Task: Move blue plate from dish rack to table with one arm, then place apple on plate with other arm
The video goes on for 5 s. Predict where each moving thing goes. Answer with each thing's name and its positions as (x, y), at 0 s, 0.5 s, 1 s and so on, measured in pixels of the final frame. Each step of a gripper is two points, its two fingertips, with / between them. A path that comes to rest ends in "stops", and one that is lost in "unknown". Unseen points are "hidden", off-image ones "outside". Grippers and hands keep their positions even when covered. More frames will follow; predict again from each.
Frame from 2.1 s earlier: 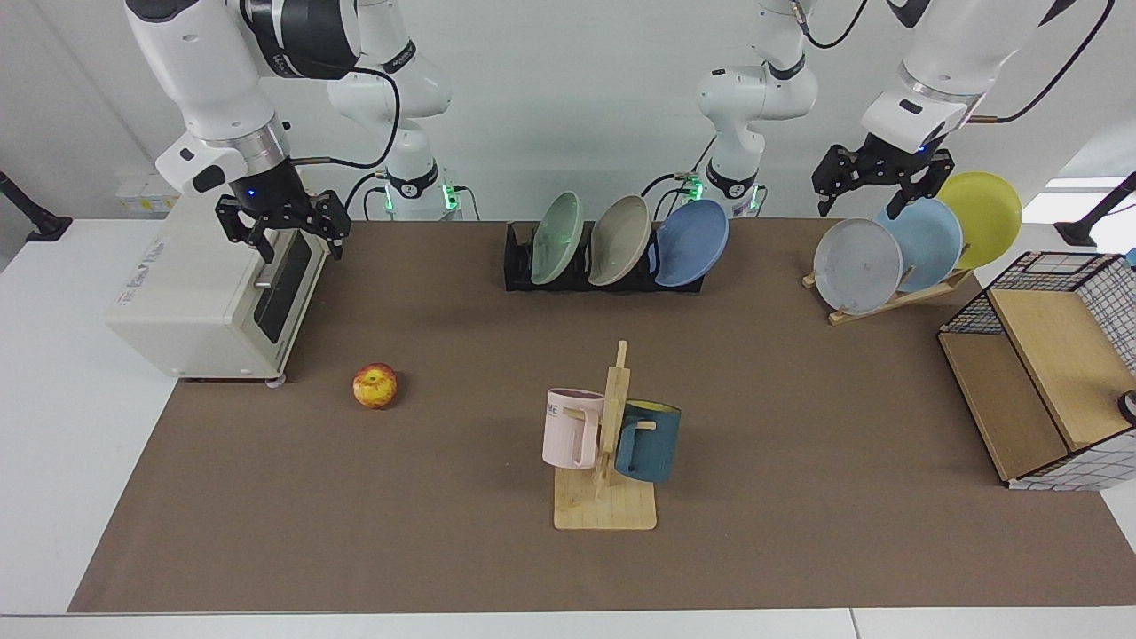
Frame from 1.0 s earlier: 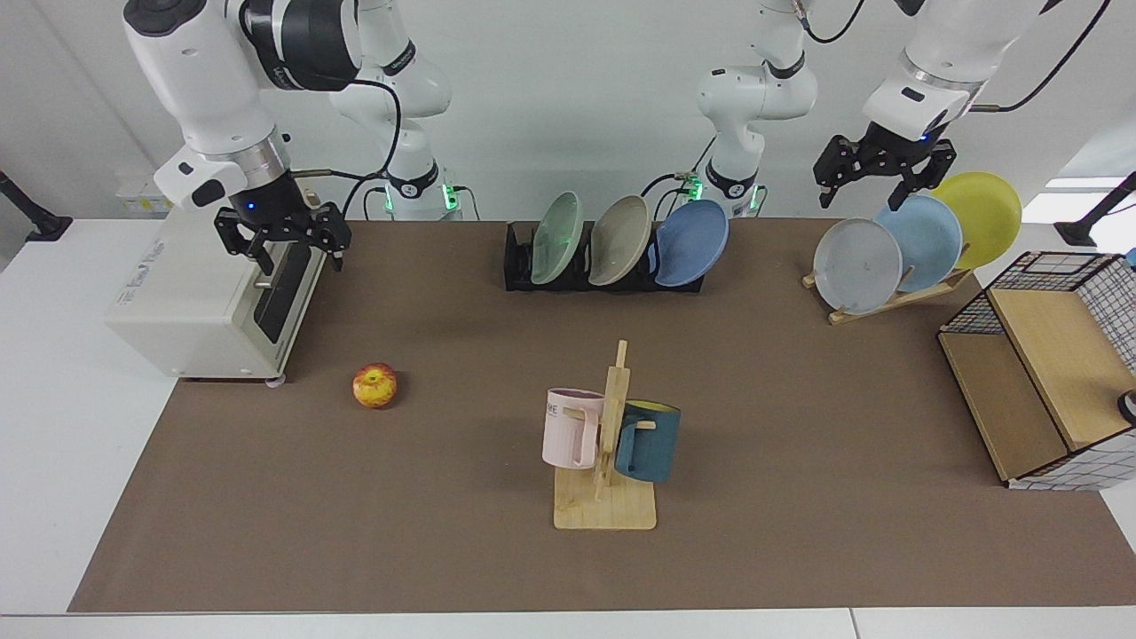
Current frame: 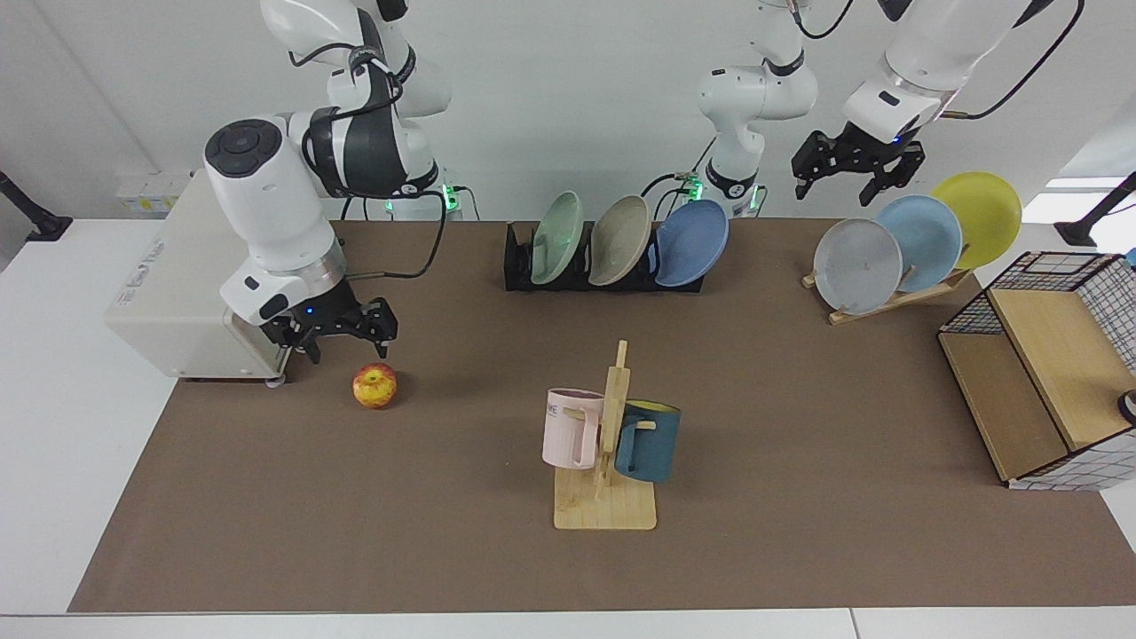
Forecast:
blue plate: (690, 243) (690, 243) (690, 243) (690, 243) (690, 243) (700, 242) (712, 239) (725, 236) (710, 302) (657, 344) (618, 356)
red-yellow apple: (375, 385) (375, 385) (375, 385) (375, 385) (375, 385) (375, 385) (374, 385) (364, 369) (348, 335) (340, 321) (342, 318)
robot's left gripper: (801, 195)/(860, 201) (758, 199)/(809, 209) (725, 223)/(768, 235) (708, 225)/(745, 235) (714, 229)/(726, 232) (742, 232)/(746, 232) (761, 226)/(765, 226) (782, 226)/(784, 227) (765, 298)/(767, 298) (710, 341)/(712, 342) (666, 353)/(668, 353)
robot's right gripper: (320, 359)/(381, 354) (336, 381)/(393, 377) (350, 389)/(402, 386) (348, 393)/(399, 391) (352, 396)/(401, 393) (361, 397)/(398, 395) (360, 398)/(398, 396) (350, 381)/(391, 378) (333, 346)/(376, 344) (325, 332)/(369, 330) (327, 331)/(371, 329)

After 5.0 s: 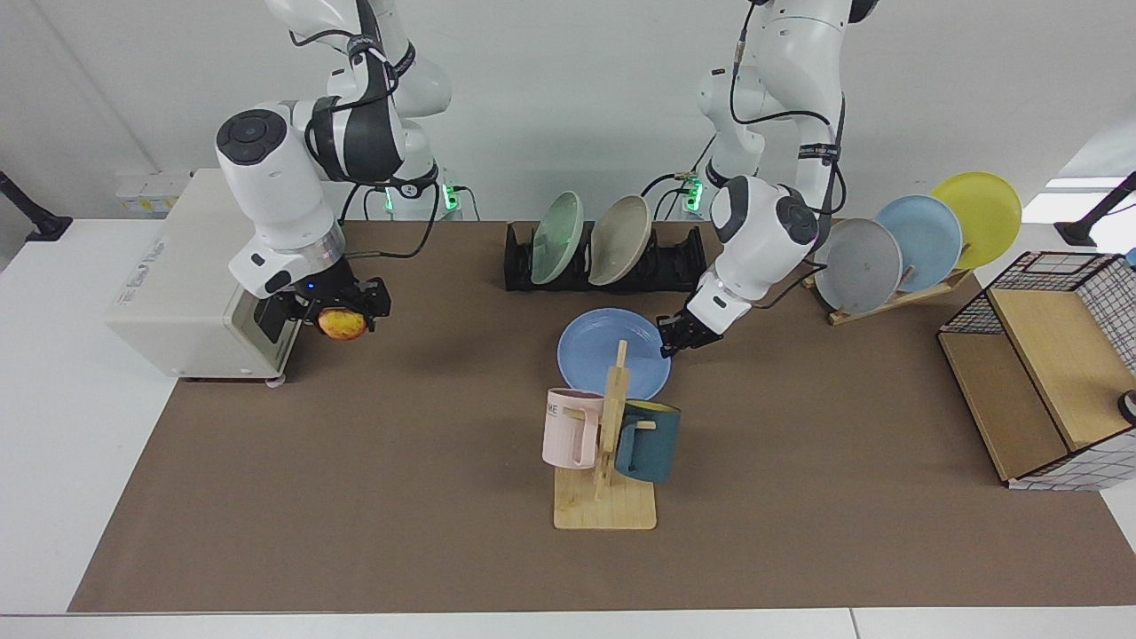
red-yellow apple: (343, 318) (355, 316) (389, 309) (436, 298) (496, 281) (539, 278) (572, 300) (597, 328) (602, 351) stops
robot's left gripper: (665, 353)/(667, 353) (646, 354)/(661, 356) (655, 348)/(696, 352) (748, 292)/(802, 293) (793, 245)/(853, 250) (804, 229)/(864, 235) (805, 229)/(865, 234) (810, 228)/(871, 233) (819, 231)/(881, 236) stops
robot's right gripper: (327, 331)/(372, 329) (339, 330)/(383, 328) (372, 322)/(416, 321) (418, 312)/(461, 312) (478, 292)/(519, 295) (524, 285)/(564, 289) (560, 304)/(599, 310) (577, 339)/(614, 345) (586, 360)/(621, 366) (584, 365)/(620, 371) (573, 361)/(620, 369)

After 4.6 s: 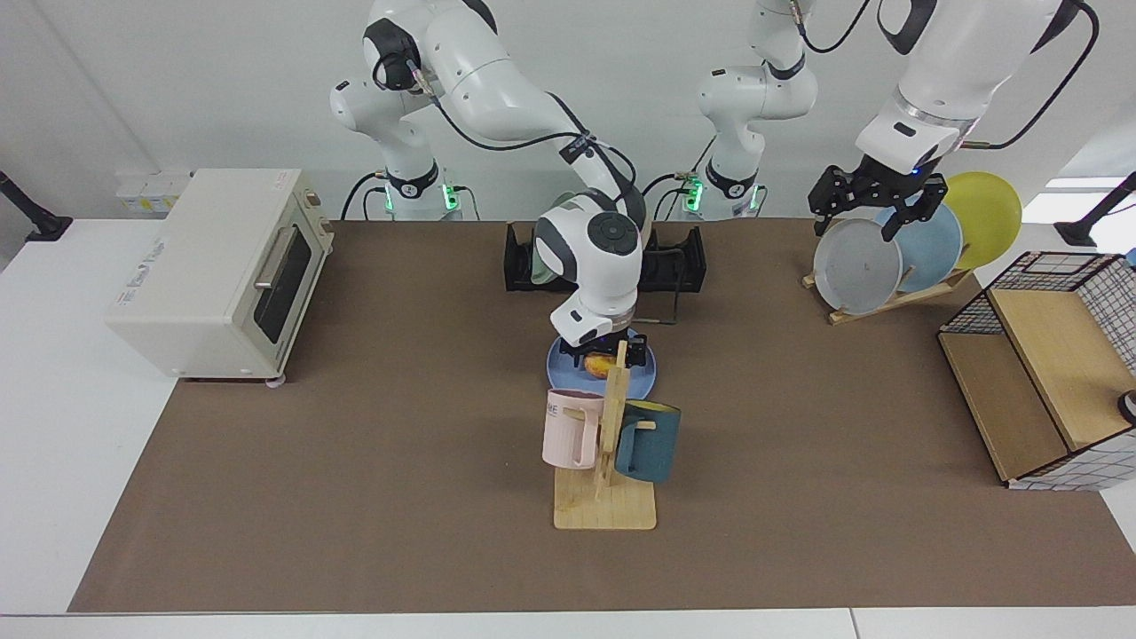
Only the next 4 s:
robot's right gripper: (578, 365)/(622, 372) (574, 353)/(622, 361) (563, 325)/(618, 328) (474, 325)/(533, 320) (380, 318)/(442, 311) (302, 300)/(368, 293) (285, 277)/(349, 274) (302, 271)/(364, 267) (300, 270)/(361, 270)

